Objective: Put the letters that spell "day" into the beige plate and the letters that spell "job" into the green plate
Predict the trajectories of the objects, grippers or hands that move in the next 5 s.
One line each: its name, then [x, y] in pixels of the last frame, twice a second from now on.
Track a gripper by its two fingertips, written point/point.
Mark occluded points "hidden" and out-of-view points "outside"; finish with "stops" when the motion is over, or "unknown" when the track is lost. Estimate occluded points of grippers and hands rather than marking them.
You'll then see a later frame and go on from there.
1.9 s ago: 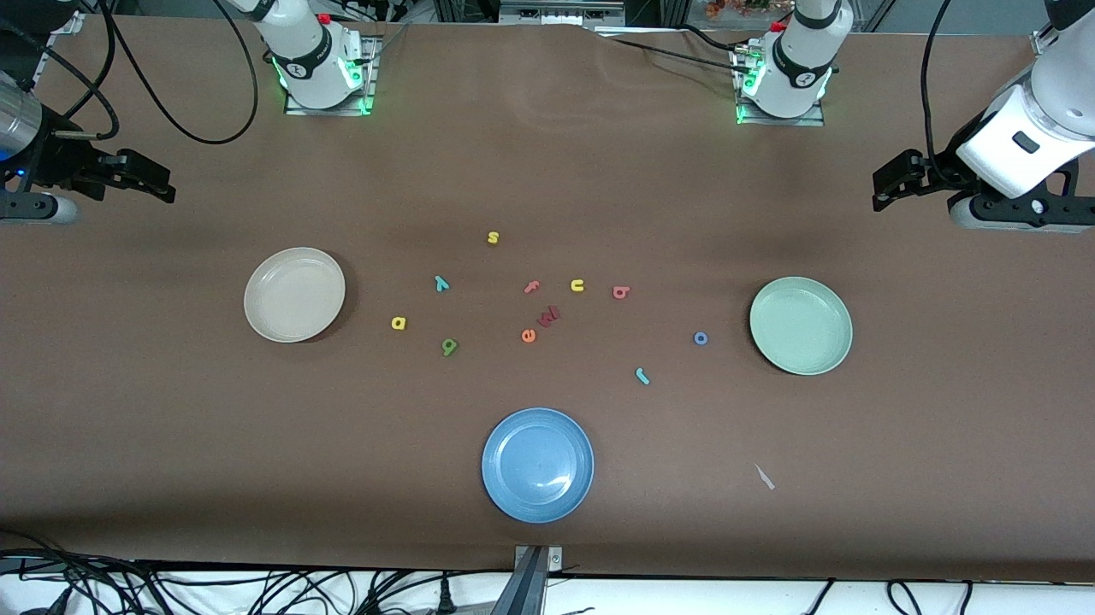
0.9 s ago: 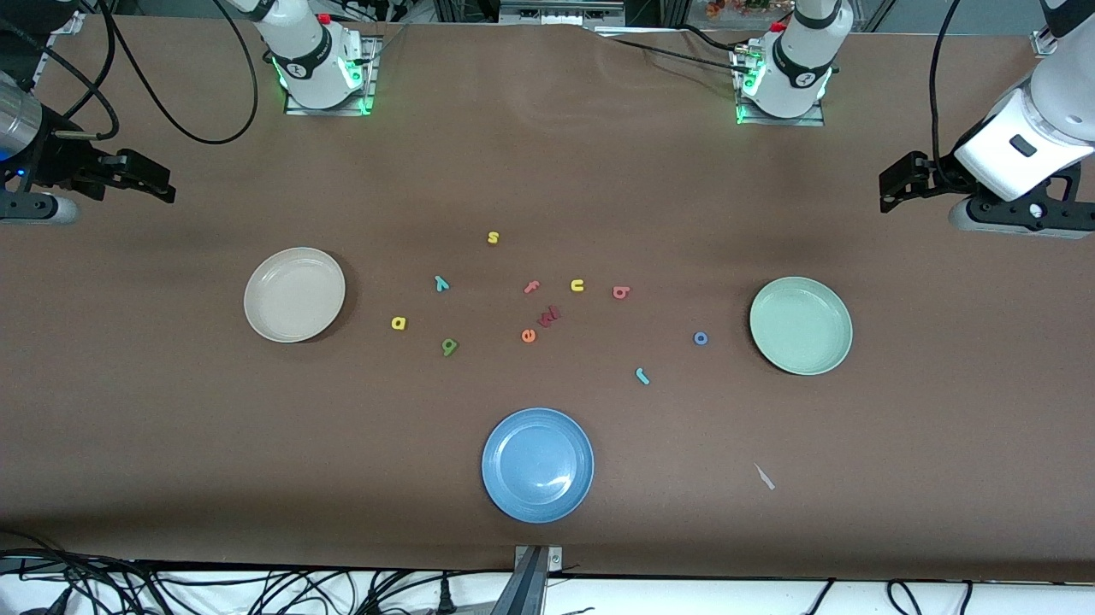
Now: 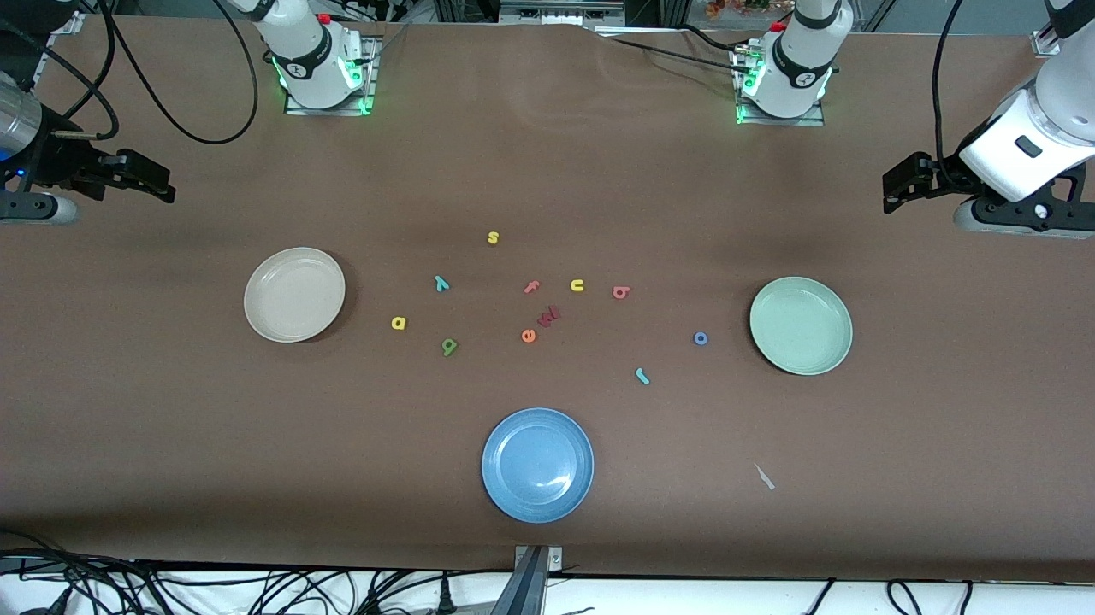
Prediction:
robot's right gripper: [106, 195]/[171, 197] [106, 195]/[170, 197] [106, 195]/[170, 197] [106, 195]/[170, 197] [106, 195]/[170, 198] [106, 196]/[170, 198] [106, 196]/[170, 198] [106, 196]/[170, 198] [107, 196]/[170, 198] [164, 203]/[227, 198] [252, 234]/[311, 224]

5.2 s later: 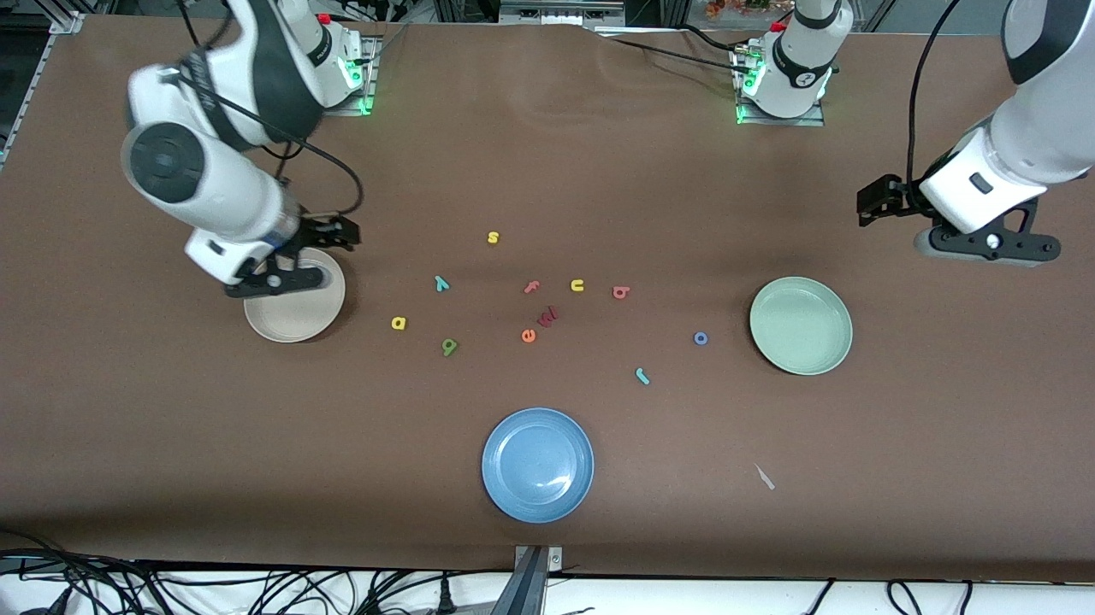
robot's left gripper: [862, 219]/[930, 226] [815, 253]/[880, 259] [768, 304]/[828, 293] [690, 368]/[736, 345] [634, 373]/[671, 350] [620, 374]/[647, 359] [624, 370]/[639, 362] [632, 374]/[647, 367] [638, 373]/[643, 371] [658, 361]/[664, 358] [711, 342]/[716, 339]
robot's right gripper: [293, 253]/[349, 247] [350, 290]/[400, 293] [376, 306]/[419, 317] [376, 311]/[415, 321] [374, 319]/[411, 326] [384, 321]/[404, 325] [387, 322]/[400, 324] [330, 316]/[344, 317] [276, 308]/[296, 308] [319, 314]/[362, 319] [392, 322]/[430, 340]

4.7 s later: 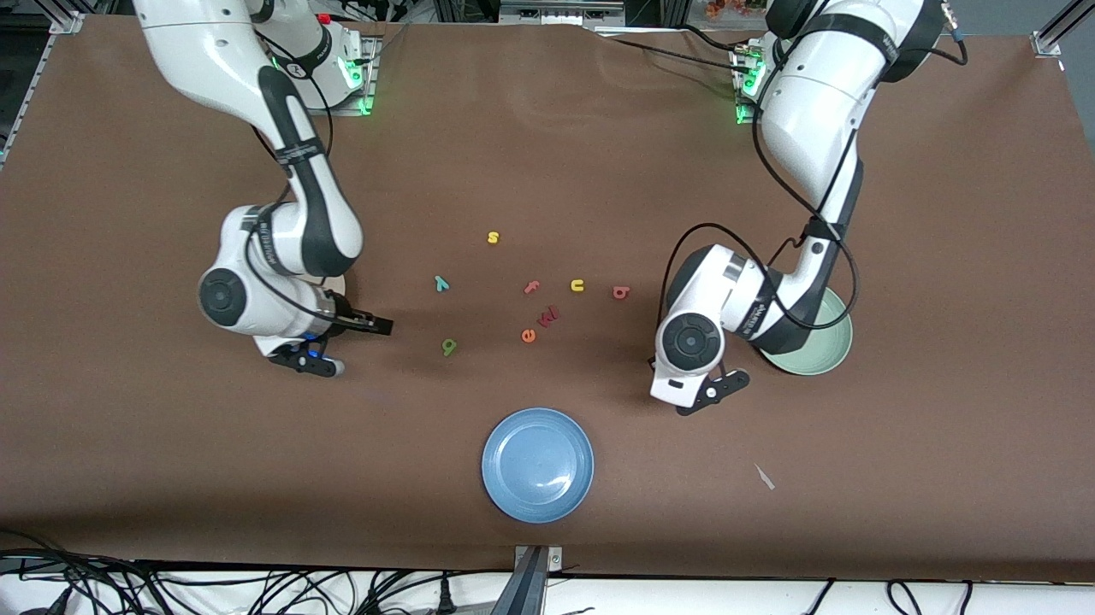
green letter a: [450, 347] hidden hidden hidden hidden hidden hidden [344, 321] [309, 307] hidden hidden
robot's left gripper: [679, 352]/[684, 349] [734, 337]/[740, 335] [794, 320]/[800, 318] [797, 310]/[804, 310] [796, 309]/[802, 309] [795, 309]/[821, 312] [771, 314]/[817, 313] [732, 322]/[776, 307] [696, 335]/[737, 317] [680, 342]/[707, 331] [685, 336]/[710, 327]
robot's right gripper: [344, 316]/[385, 326] [412, 325]/[448, 346] [426, 339]/[461, 361] [432, 335]/[466, 357] [440, 338]/[461, 350] [445, 342]/[456, 348] [416, 338]/[427, 343] [347, 319]/[361, 320] [289, 298]/[304, 295] [302, 297]/[344, 293] [368, 289]/[412, 280]

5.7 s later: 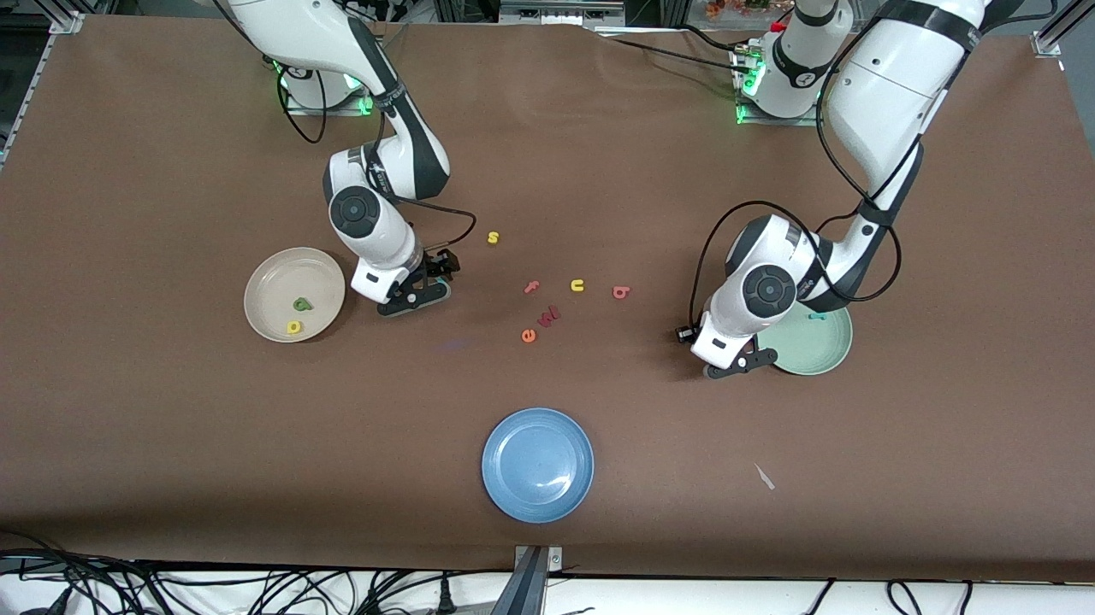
robot's left gripper: [691, 336]/[708, 331] [692, 339]/[708, 335] [695, 340]/[707, 337] [722, 335]/[734, 332] [771, 320]/[783, 318] [774, 313]/[786, 313] [760, 315]/[778, 314] [748, 319]/[792, 316] [751, 320]/[798, 312] [693, 310]/[733, 285] [655, 319]/[676, 279]
robot's right gripper: [406, 291]/[447, 277] [421, 289]/[455, 277] [435, 288]/[450, 282] [437, 288]/[448, 283] [429, 292]/[441, 289] [383, 293]/[396, 293] [343, 294]/[355, 296] [287, 294]/[299, 295] [271, 288]/[311, 290] [289, 270]/[339, 275] [263, 259]/[320, 262]

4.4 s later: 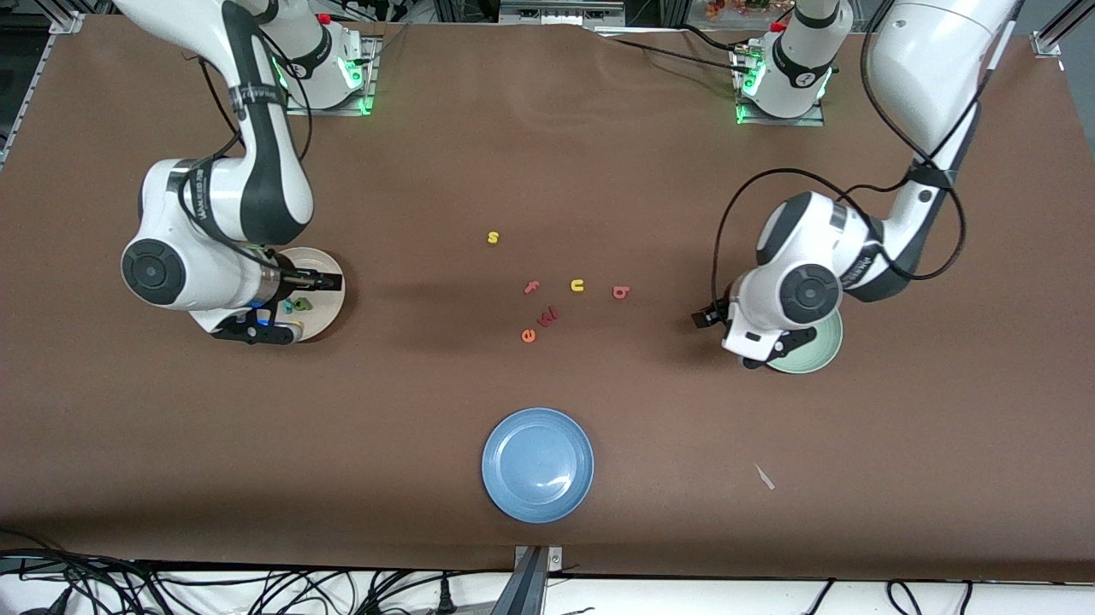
robot's left gripper: [704, 312]/[746, 291] [662, 315]/[688, 278] [634, 322]/[645, 280] [610, 317]/[611, 274] [623, 314]/[619, 278] [620, 311]/[616, 282] [619, 305]/[618, 293] [644, 307]/[646, 295] [699, 304]/[706, 294] [762, 305]/[773, 298] [797, 303]/[811, 303]
robot's right gripper: [285, 276]/[334, 281] [270, 261]/[325, 264] [232, 247]/[292, 246] [154, 227]/[220, 230] [113, 219]/[180, 223] [90, 218]/[157, 222] stops

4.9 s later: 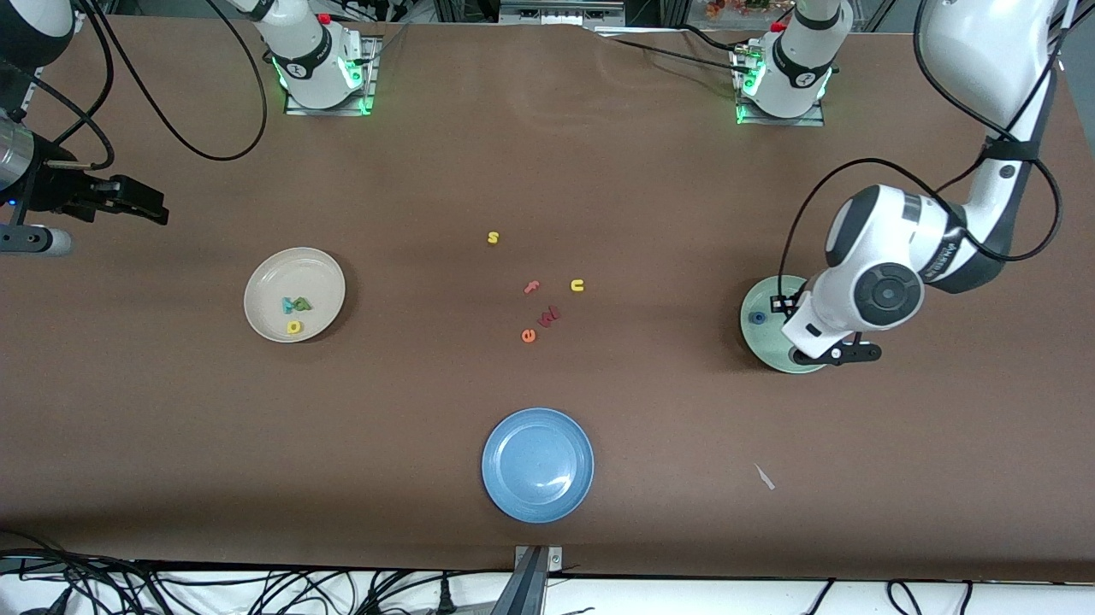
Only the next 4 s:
robot's left gripper: [791, 302]/[805, 301] [799, 316]/[812, 318] [776, 309]/[788, 312] [772, 306]/[792, 310] [774, 306]/[819, 315] [813, 290]/[869, 302] [867, 267]/[936, 279] [878, 234]/[954, 244] [876, 231]/[946, 238]

